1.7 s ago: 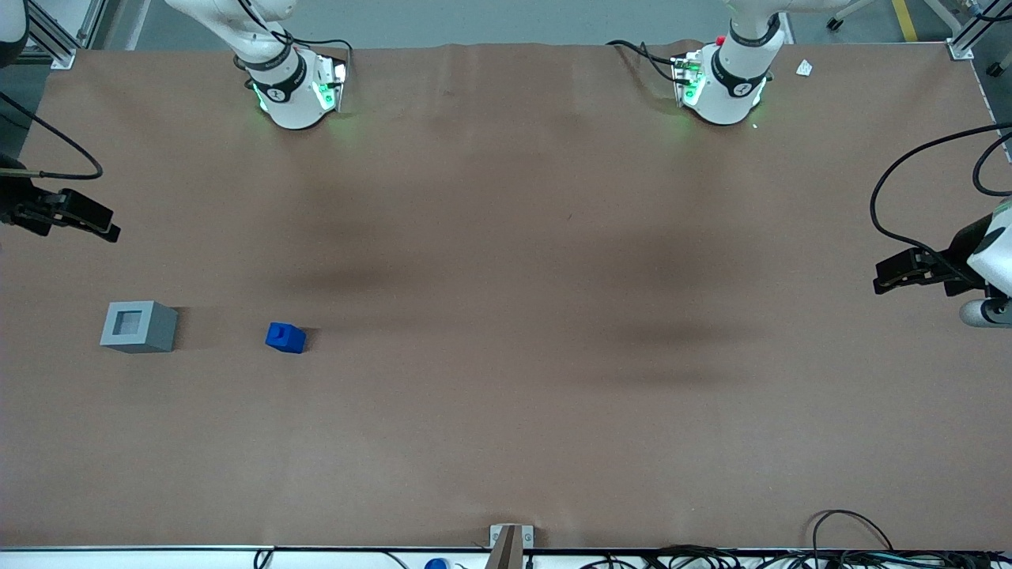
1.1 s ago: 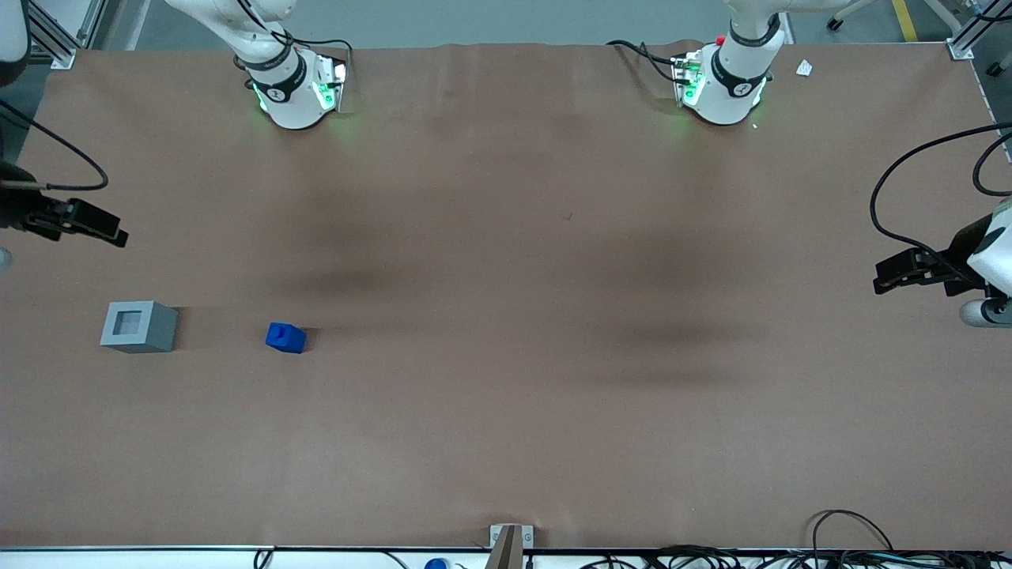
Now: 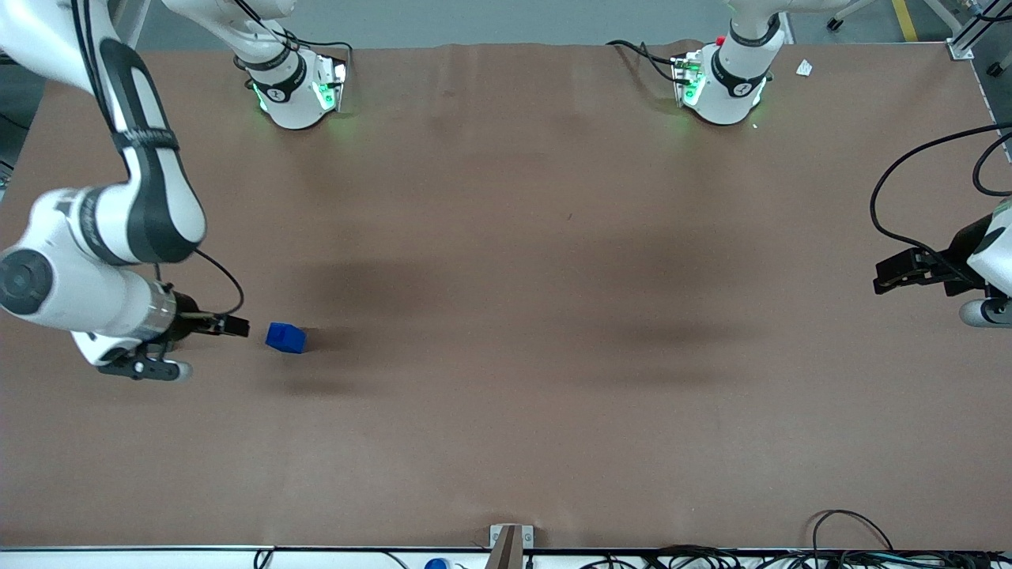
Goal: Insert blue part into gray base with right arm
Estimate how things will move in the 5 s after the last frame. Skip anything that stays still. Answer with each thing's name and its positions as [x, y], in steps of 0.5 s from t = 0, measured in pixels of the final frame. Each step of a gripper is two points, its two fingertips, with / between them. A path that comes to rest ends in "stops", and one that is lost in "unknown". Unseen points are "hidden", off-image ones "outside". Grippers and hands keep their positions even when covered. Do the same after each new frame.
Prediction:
blue part: [286, 337] [286, 337] [286, 337] [286, 338] [286, 338] [286, 338] [286, 338] [272, 334] [196, 314] [124, 298] [115, 311]
gripper: [199, 327]/[246, 331] [235, 336]/[278, 342] [252, 338]/[292, 345] [254, 332]/[294, 339] [258, 332]/[295, 339] [264, 334]/[297, 339] [271, 336]/[293, 339] [262, 332]/[284, 336] [178, 307]/[203, 309] [94, 295]/[121, 295] [93, 311]/[118, 310]

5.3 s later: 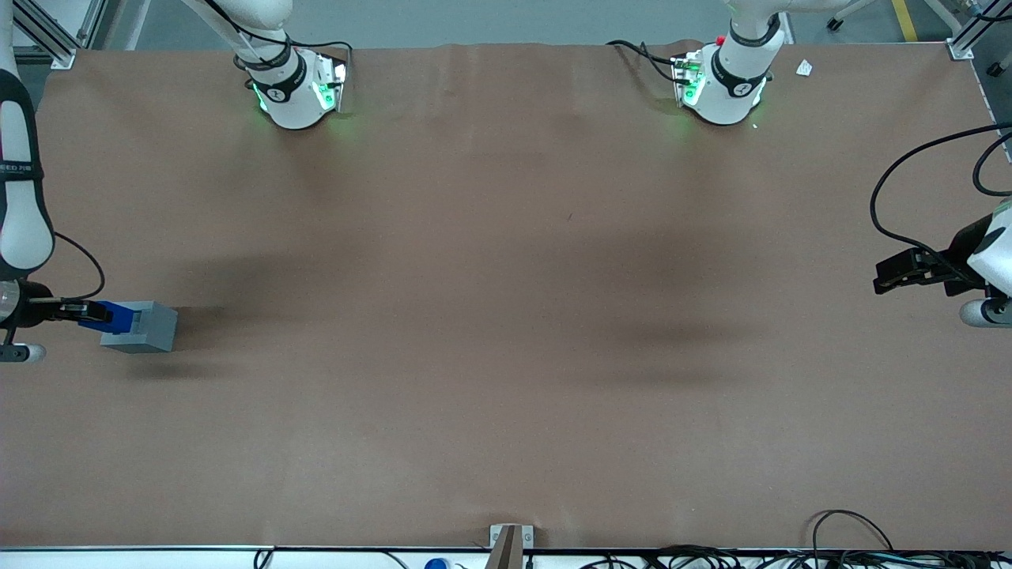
gripper: [87, 317]/[111, 317] [86, 319]/[110, 320] [90, 318]/[113, 319] [90, 316]/[114, 316] [95, 316]/[119, 316] [95, 319]/[119, 318] [98, 321]/[122, 320] [98, 322]/[126, 321] [78, 327]/[124, 325] [57, 311]/[110, 312] [56, 280]/[116, 283]

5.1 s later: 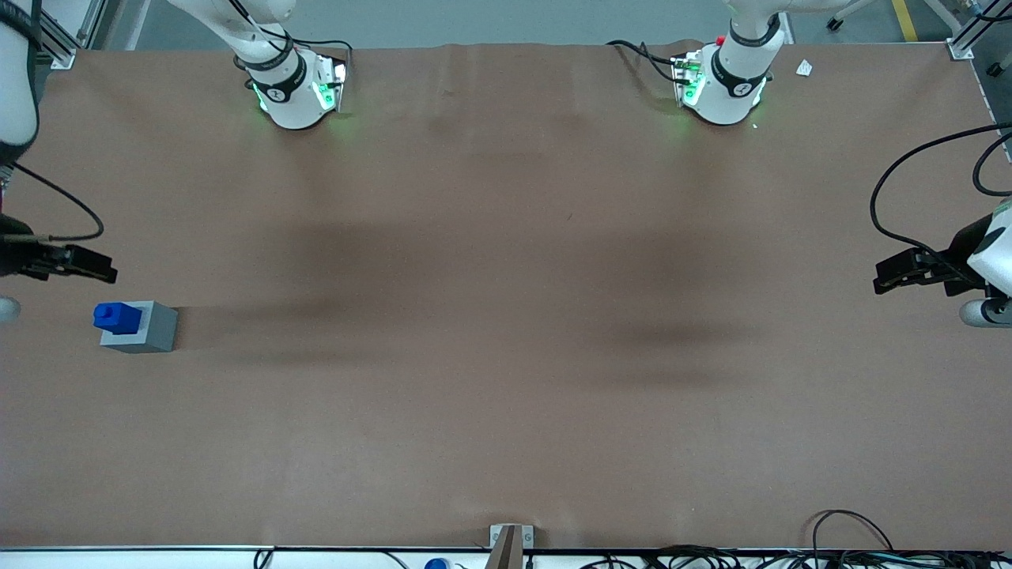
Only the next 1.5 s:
gripper: [52, 274]/[113, 276] [42, 245]/[107, 249] [15, 241]/[82, 244] [18, 243]/[80, 245]

